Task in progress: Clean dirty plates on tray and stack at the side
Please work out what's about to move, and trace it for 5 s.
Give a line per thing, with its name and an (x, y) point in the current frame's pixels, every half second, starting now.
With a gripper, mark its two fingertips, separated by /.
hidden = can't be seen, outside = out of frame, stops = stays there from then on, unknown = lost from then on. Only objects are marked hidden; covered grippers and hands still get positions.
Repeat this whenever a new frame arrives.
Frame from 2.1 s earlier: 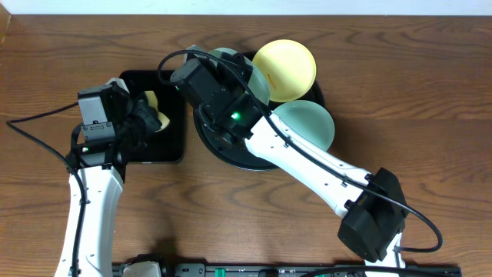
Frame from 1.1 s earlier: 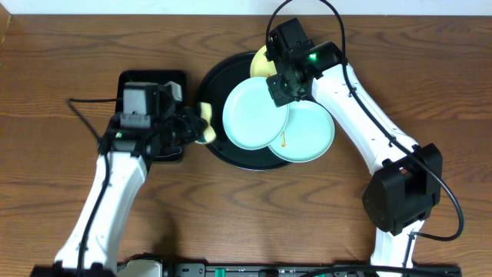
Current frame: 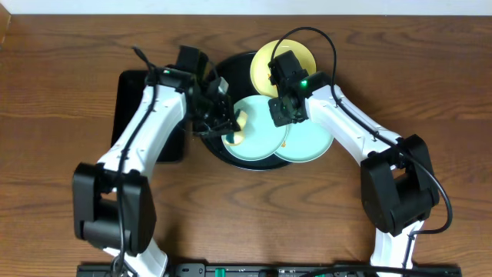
yellow-green sponge: (237, 128) (242, 129) (242, 126) (240, 122) (238, 118) (237, 116) (236, 114) (236, 114) (239, 117) stops
robot's left gripper: (238, 130)/(239, 129) (242, 134)/(244, 133) (243, 127)/(244, 126) (244, 121)/(245, 121) (237, 117)/(238, 116) (249, 130)/(251, 129) (243, 120)/(244, 119) (226, 110)/(227, 109) (233, 114)/(235, 114) (244, 129)/(246, 128) (241, 123)/(242, 122)

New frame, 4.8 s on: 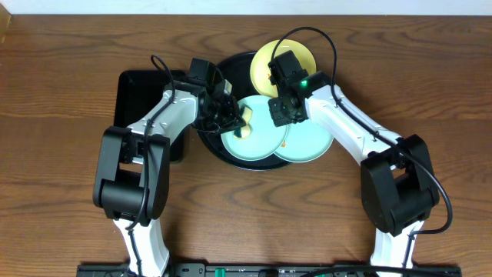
yellow-green sponge: (243, 122) (239, 118) (200, 96) (169, 104) (160, 116) (159, 119) (158, 122) stops
mint green plate: (254, 128) (253, 127) (253, 126) (250, 97) (269, 74) (304, 68) (340, 62) (373, 88) (382, 98) stops
robot's left gripper: (243, 125)/(244, 124) (238, 119)/(240, 119) (199, 82)/(200, 81) (164, 115)/(166, 114) (157, 118)/(159, 117) stops
robot's right gripper: (285, 114)/(285, 114) (284, 114)/(284, 114) (284, 113)/(284, 113) (282, 70)/(282, 70) (253, 54)/(253, 54) (255, 59)/(255, 59) (379, 55)/(379, 55) (429, 92)/(429, 92) (411, 103)/(420, 105) (376, 91)/(389, 94) (319, 105)/(351, 103)

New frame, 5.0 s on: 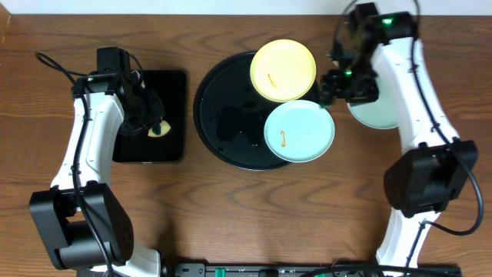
yellow-green sponge: (158, 123) (158, 123) (158, 123) (158, 123) (158, 123) (157, 116) (181, 112) (195, 111) (228, 121) (247, 127) (249, 127)
mint green plate: (299, 131) (299, 131) (299, 131) (299, 131) (294, 133) (268, 102) (263, 102) (262, 112) (265, 120) (266, 125) (266, 127)
robot's left gripper: (157, 121)/(159, 120) (157, 121)/(159, 120) (157, 122)/(159, 121) (157, 122)/(159, 121) (157, 122)/(159, 121) (157, 116)/(159, 115) (182, 113)/(184, 113) (195, 112)/(197, 112) (239, 119)/(241, 119) (245, 129)/(247, 129) (250, 131)/(252, 132)
robot's right gripper: (319, 105)/(351, 103) (345, 114)/(349, 114) (334, 132)/(344, 132) (324, 133)/(332, 134) (325, 134)/(325, 134) (303, 85)/(303, 85) (292, 92)/(292, 92) (294, 106)/(294, 106) (299, 117)/(299, 117) (298, 129)/(298, 129) (299, 131)/(299, 131)

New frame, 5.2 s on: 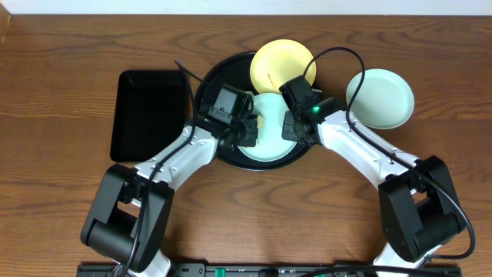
yellow-green sponge: (251, 129) (252, 132) (252, 131) (253, 130) (254, 128) (255, 125) (256, 122) (256, 115) (248, 88) (201, 78) (154, 114)
mint green plate: (267, 127) (267, 128) (266, 128) (266, 128) (266, 128) (266, 128) (266, 128) (265, 128) (264, 130) (260, 119) (254, 92)
robot's left gripper: (251, 132)/(253, 132) (251, 135)/(252, 135) (251, 134)/(253, 134) (252, 132)/(254, 133) (253, 131)/(254, 131) (255, 123)/(257, 124) (254, 121)/(256, 121) (254, 114)/(255, 114) (256, 81)/(257, 82) (189, 79)/(192, 79) (149, 116)/(150, 115)
robot's right gripper: (299, 131)/(299, 131) (299, 132)/(299, 132) (298, 132)/(298, 132) (298, 132)/(298, 132) (298, 132)/(298, 132) (298, 133)/(298, 133) (298, 133)/(298, 133) (298, 133)/(298, 133) (297, 133)/(297, 133) (293, 126)/(293, 126) (291, 67)/(291, 67)

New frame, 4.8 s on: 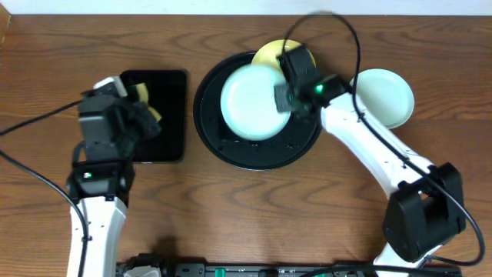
yellow-green sponge: (147, 104) (164, 130) (158, 129) (158, 130) (158, 131) (158, 131) (158, 129) (158, 129) (158, 130) stops
mint green plate: (257, 102) (250, 78) (258, 64) (308, 60) (376, 73) (395, 92) (383, 98) stops
yellow plate: (283, 71) (283, 71) (283, 71) (283, 71) (283, 71) (283, 71) (283, 71) (283, 71) (283, 71) (281, 76) (285, 87)
robot's left gripper: (142, 109)/(144, 108) (164, 131)/(165, 130) (157, 131)/(159, 130) (157, 133)/(159, 132) (157, 133)/(159, 132) (157, 133)/(159, 132) (156, 130)/(158, 129) (156, 131)/(158, 130) (156, 133)/(159, 131) stops
robot's right gripper: (289, 88)/(289, 88) (278, 66)/(278, 66) (279, 62)/(279, 62) (305, 61)/(305, 61) (439, 85)/(439, 85) (429, 101)/(431, 102) (389, 94)/(407, 101) (316, 34)/(348, 25) (302, 54)/(320, 48) (305, 63)/(310, 61) (316, 83)/(316, 83)

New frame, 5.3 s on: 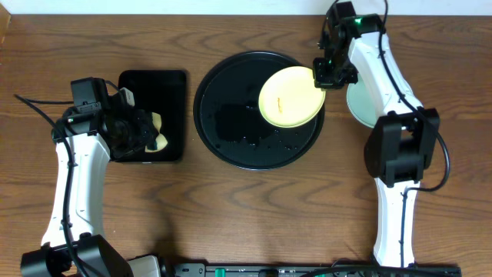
yellow-green sponge: (155, 132) (156, 134) (156, 135) (156, 134) (155, 131) (176, 125) (178, 126) (178, 126) (191, 123) (221, 105) (257, 111)
yellow plate: (291, 97) (271, 104) (262, 108) (265, 100) (271, 79) (278, 89) (256, 78) (274, 89) (290, 99) (286, 114) (291, 115)
robot's left gripper: (153, 135)/(157, 132) (154, 137)/(158, 134) (154, 137)/(158, 134) (154, 137)/(158, 134) (154, 132)/(155, 131) (177, 126)/(179, 126) (178, 127)/(180, 127) (178, 127)/(180, 126) (191, 124)/(192, 123) (224, 102)/(226, 102) (268, 118)/(270, 118)
robot's right gripper: (323, 89)/(323, 89) (295, 108)/(295, 108) (292, 104)/(300, 103) (290, 101)/(290, 101) (306, 69)/(306, 69) (308, 74)/(308, 74) (275, 66)/(275, 66) (302, 74)/(302, 74) (321, 92)/(321, 92) (319, 107)/(319, 107) (323, 108)/(323, 108)

